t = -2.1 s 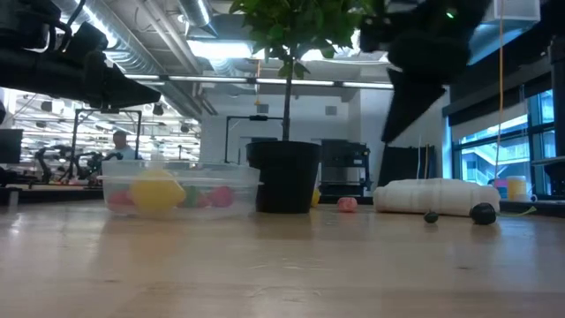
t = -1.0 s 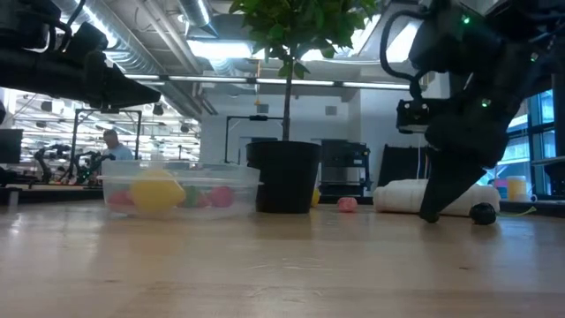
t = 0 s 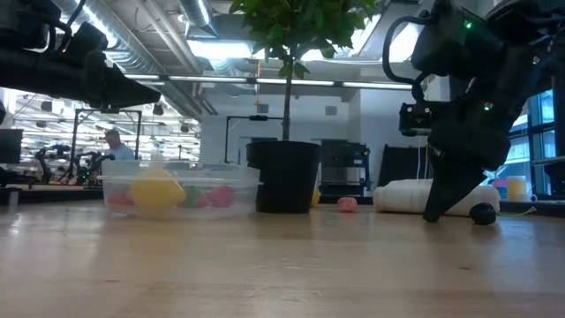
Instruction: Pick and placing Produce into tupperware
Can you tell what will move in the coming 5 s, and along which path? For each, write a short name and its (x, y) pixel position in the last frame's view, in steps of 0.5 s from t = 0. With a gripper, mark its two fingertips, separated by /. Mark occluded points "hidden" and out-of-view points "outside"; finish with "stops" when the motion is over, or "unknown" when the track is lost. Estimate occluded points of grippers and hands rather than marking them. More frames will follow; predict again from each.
small dark blueberry: (431, 216) (409, 197) (343, 159) (263, 136) (198, 123) (198, 154) (201, 170) (201, 180) (201, 203) (203, 208) (204, 208)
plant in black pot: (291, 93) (291, 93) (291, 93) (291, 93) (291, 93) (256, 92) (172, 102) (122, 120) (118, 122) (110, 125) (108, 125)
large yellow lemon: (156, 192) (156, 192) (156, 192) (156, 192) (156, 192) (163, 192) stops
round red berry: (222, 197) (222, 197) (222, 197) (222, 197) (222, 197) (231, 197) (242, 196) stops
red strawberry: (122, 200) (122, 200) (122, 200) (122, 200) (122, 200) (129, 199) (136, 198) (131, 199) stops
robot's right gripper: (430, 224)/(431, 223) (425, 221)/(426, 221) (315, 99)/(315, 103) (240, 49)/(242, 52) (194, 131)/(197, 133) (195, 165)/(198, 166) (199, 174)/(202, 175) (199, 173)/(202, 174) (196, 171)/(204, 174) (198, 138)/(207, 143) (246, 135)/(252, 125)

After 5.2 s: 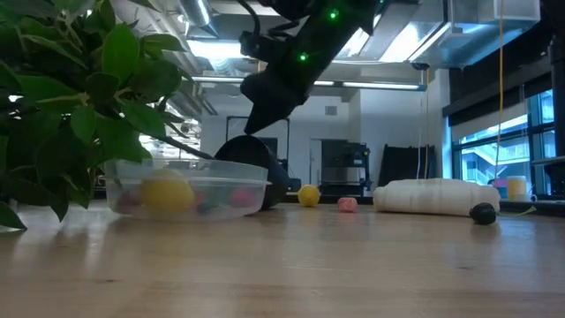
small dark blueberry: (204, 208) (204, 208) (218, 209) (246, 210) stops
plant in black pot: (108, 125) (110, 125) (181, 112) (297, 78) (269, 39) (281, 57) (278, 82) (274, 97) (268, 97) (267, 97) (265, 93)
clear plastic tupperware: (186, 190) (186, 190) (182, 191) (174, 192) stops
large yellow lemon: (167, 192) (167, 192) (172, 193) (180, 195) (170, 196) (179, 196) (182, 196) (173, 196) (171, 196) (188, 195) (169, 195)
red strawberry: (131, 201) (131, 201) (122, 202) (104, 203) stops
robot's right gripper: (247, 134)/(257, 127) (253, 147)/(264, 141) (260, 150)/(263, 149) (263, 141)/(263, 141) (293, 85)/(293, 85) (301, 131)/(301, 131) (298, 161)/(298, 161) (293, 163)/(297, 166) (287, 162)/(301, 170) (295, 128)/(308, 137) (322, 89)/(332, 98)

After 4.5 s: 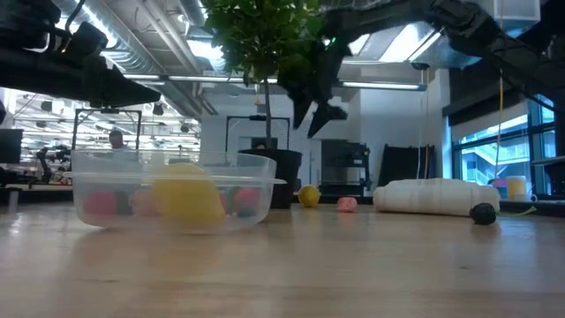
pink raspberry: (347, 205) (347, 205) (347, 205) (347, 205) (347, 205) (347, 205) (347, 205) (347, 205) (346, 204) (345, 204) (314, 158)
large yellow lemon: (188, 195) (169, 195) (184, 196) (178, 196) (173, 196) (178, 196) (179, 196) (177, 196) stops
robot's right gripper: (295, 128)/(308, 137) (322, 89)/(332, 98) (312, 98)/(323, 106) (335, 120)/(347, 125) (352, 126)/(363, 129) (366, 131)/(376, 139) (347, 152)/(347, 160) (349, 183)/(348, 184) (345, 214)/(345, 213) (344, 215)/(344, 214) (321, 184)/(321, 186)

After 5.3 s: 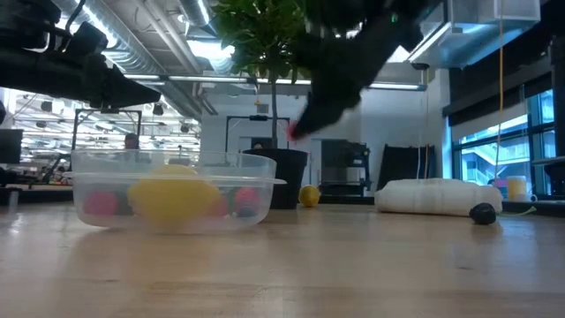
pink raspberry: (296, 131) (254, 101) (242, 148) (229, 183) (225, 191) (221, 200) stops
dark blackberry: (482, 214) (482, 214) (482, 214) (482, 214) (482, 214) (482, 214) (482, 214) (482, 214) (482, 214) (474, 213) (465, 213)
robot's right gripper: (291, 136)/(291, 139) (244, 113)/(243, 117) (237, 146)/(236, 149) (238, 146)/(237, 151) (280, 108)/(277, 119) (361, 129)/(362, 136) (431, 159)/(427, 172) (470, 179)/(464, 186) (492, 222)/(484, 220) (489, 225)/(482, 221) (484, 231)/(481, 229)

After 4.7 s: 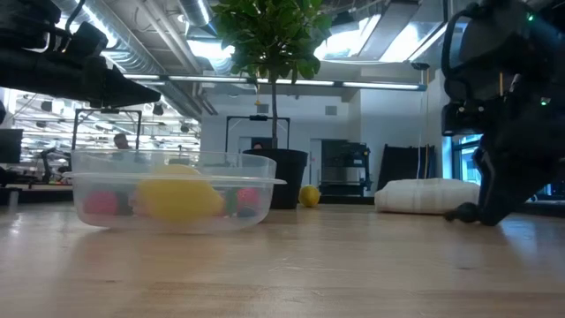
dark blackberry: (468, 213) (463, 213) (404, 163) (345, 112) (286, 62) (207, 97) (185, 165) hidden hidden hidden hidden
robot's right gripper: (489, 229)/(483, 226) (482, 230)/(480, 229) (480, 230)/(480, 229) (426, 148)/(426, 148) (295, 77)/(295, 77) (197, 107)/(197, 107) (199, 177)/(199, 177) (198, 177)/(199, 178) (213, 129)/(214, 132) (298, 108)/(299, 114) (411, 153)/(410, 156)

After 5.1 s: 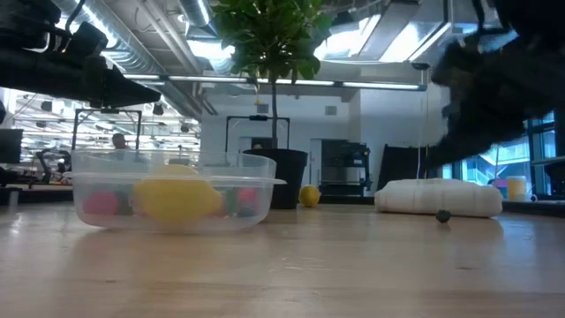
small dark blueberry: (443, 216) (443, 216) (443, 216) (442, 215) (435, 210) (428, 206) (320, 116) (228, 117) (200, 166) hidden hidden
robot's right gripper: (423, 166)/(421, 170) (434, 187)/(432, 189) (436, 192)/(433, 195) (441, 222)/(439, 219) (440, 227)/(439, 225) (435, 223)/(435, 222) (309, 86)/(309, 89) (208, 116)/(209, 117) (198, 168)/(200, 169) (199, 168)/(203, 170) (278, 121)/(277, 131)

